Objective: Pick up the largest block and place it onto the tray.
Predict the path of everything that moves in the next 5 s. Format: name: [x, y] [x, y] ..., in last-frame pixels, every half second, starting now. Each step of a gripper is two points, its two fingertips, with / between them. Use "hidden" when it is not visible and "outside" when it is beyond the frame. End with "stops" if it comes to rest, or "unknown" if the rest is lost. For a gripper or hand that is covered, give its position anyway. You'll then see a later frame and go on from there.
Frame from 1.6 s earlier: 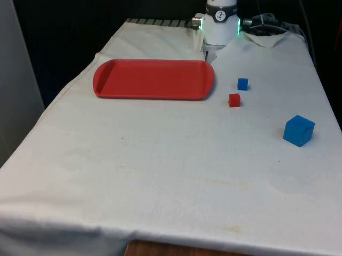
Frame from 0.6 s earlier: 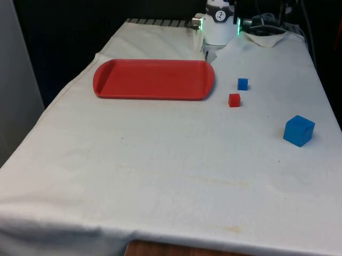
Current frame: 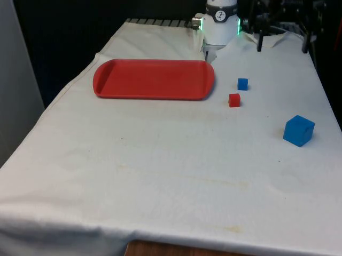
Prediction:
large blue block: [299, 131] [299, 131] [299, 131] [299, 131] [299, 131] [299, 131] [300, 127] [301, 122] [302, 103] [294, 90] [283, 79]
black robot gripper: [259, 51]/[305, 53] [271, 73]/[315, 73] [284, 94]/[326, 92] [286, 110]/[324, 107] [285, 125]/[321, 119] [285, 130]/[317, 124] [286, 129]/[314, 122] [289, 124]/[311, 116] [289, 105]/[311, 97] [281, 92]/[303, 84] [271, 81]/[293, 73]

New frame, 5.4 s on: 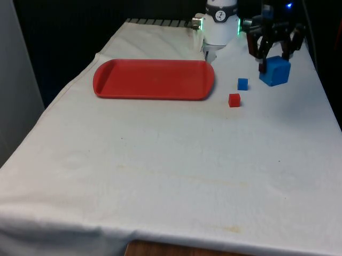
large blue block: [275, 71] [252, 70] [229, 70] [213, 68] [198, 66] [183, 64] [168, 63] [153, 65] [153, 70] [153, 74] [153, 74]
black robot gripper: [262, 73]/[285, 65] [240, 72]/[262, 64] [217, 72]/[238, 64] [202, 70]/[222, 62] [187, 68]/[207, 60] [173, 66]/[191, 59] [159, 65]/[177, 58] [144, 67]/[161, 60] [144, 72]/[161, 65] [138, 70]/[166, 65] [136, 70]/[165, 64]

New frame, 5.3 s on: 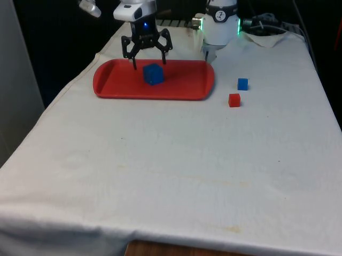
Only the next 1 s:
black robot gripper: [135, 69]/[165, 64] [133, 67]/[164, 61] [132, 63]/[166, 58]

